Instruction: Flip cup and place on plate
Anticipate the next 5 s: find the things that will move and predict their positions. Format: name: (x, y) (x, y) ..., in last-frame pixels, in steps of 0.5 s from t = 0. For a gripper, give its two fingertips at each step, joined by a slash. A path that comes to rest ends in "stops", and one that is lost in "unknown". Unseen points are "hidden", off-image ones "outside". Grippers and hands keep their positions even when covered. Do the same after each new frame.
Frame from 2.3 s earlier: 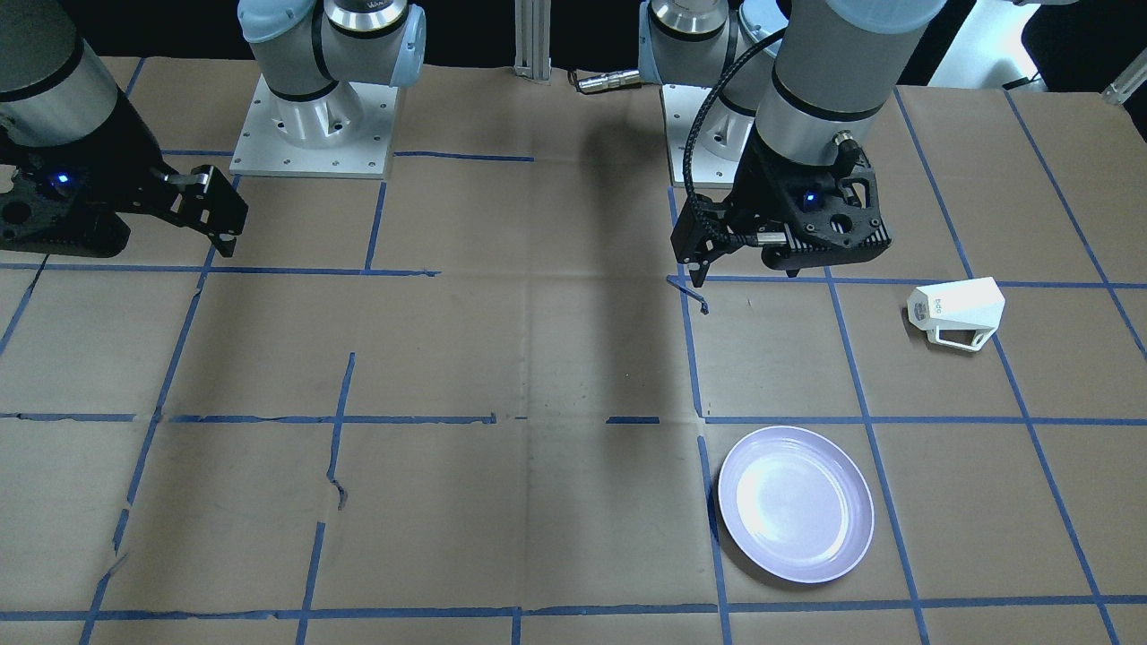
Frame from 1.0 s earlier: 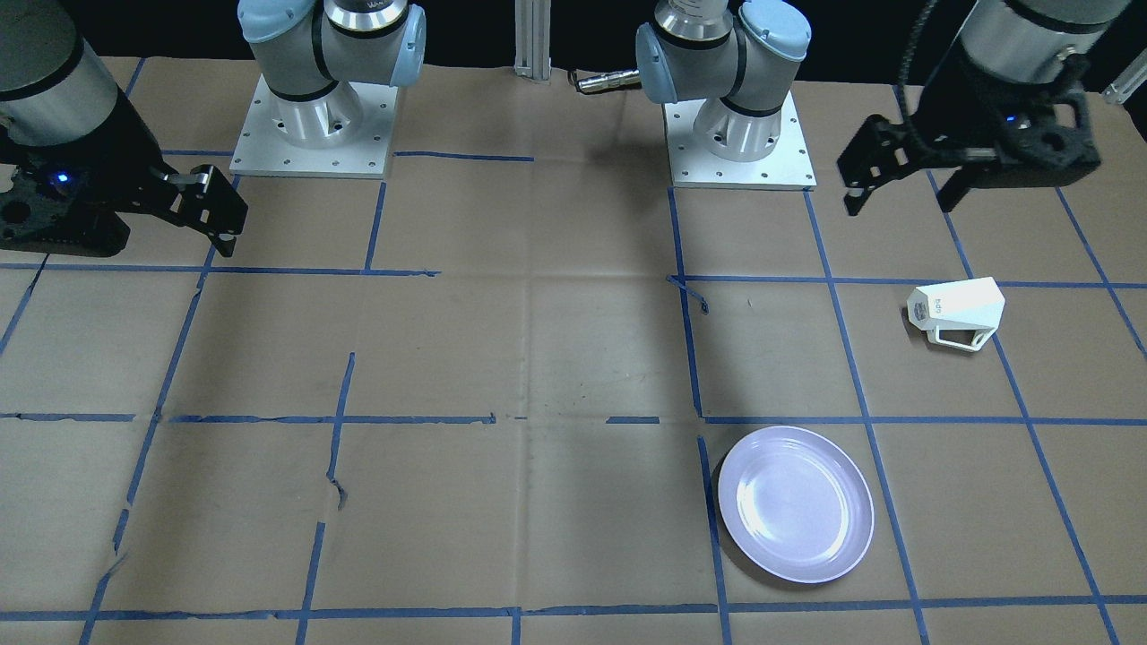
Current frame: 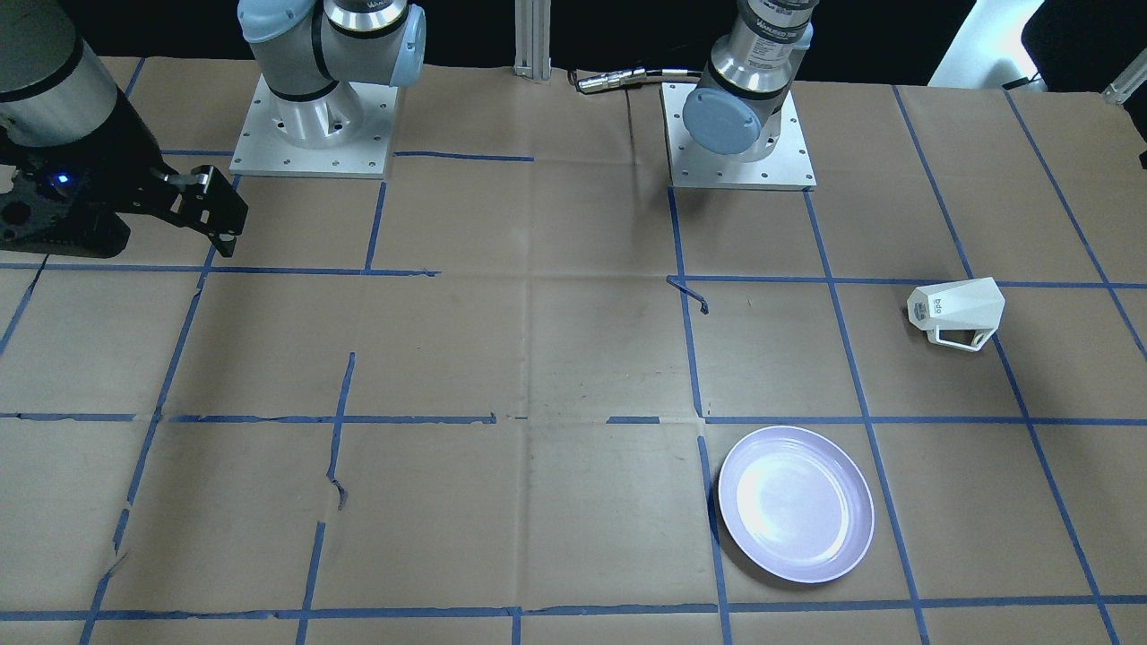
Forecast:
white faceted cup: (957, 312) (957, 312) (957, 312) (957, 312) (957, 312) (957, 312) (959, 310) (985, 283) (1011, 256) (1035, 248) (1032, 283)
robot's left gripper: outside/(1145, 167) outside/(1133, 185) (1108, 251)/(1076, 224) (1039, 287)/(1030, 255) (989, 305)/(996, 271) (971, 306)/(985, 275) (974, 296)/(978, 287) (992, 277)/(993, 275) (1038, 232)/(1039, 230) (1063, 213)/(1064, 212) (1036, 260)/(1034, 259)

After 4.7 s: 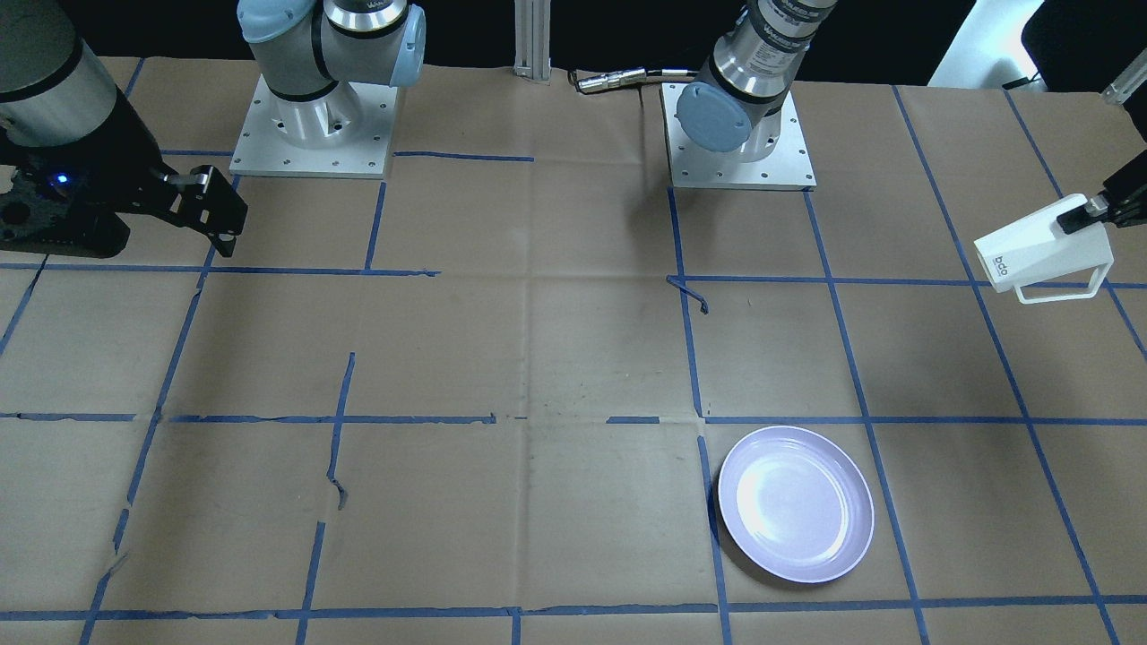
white faceted cup: (1045, 249) (1004, 312) (923, 384) (867, 447) (844, 479) (832, 486) (821, 494) stops
robot's left gripper: (1058, 229)/(1058, 228) (999, 296)/(997, 295) (886, 367)/(882, 367) (838, 412)/(834, 411) (807, 475)/(803, 474) (796, 495)/(792, 494) (801, 493)/(786, 490) (850, 441)/(783, 428) (852, 328)/(764, 321) (790, 294)/(702, 290) (789, 279)/(701, 274)

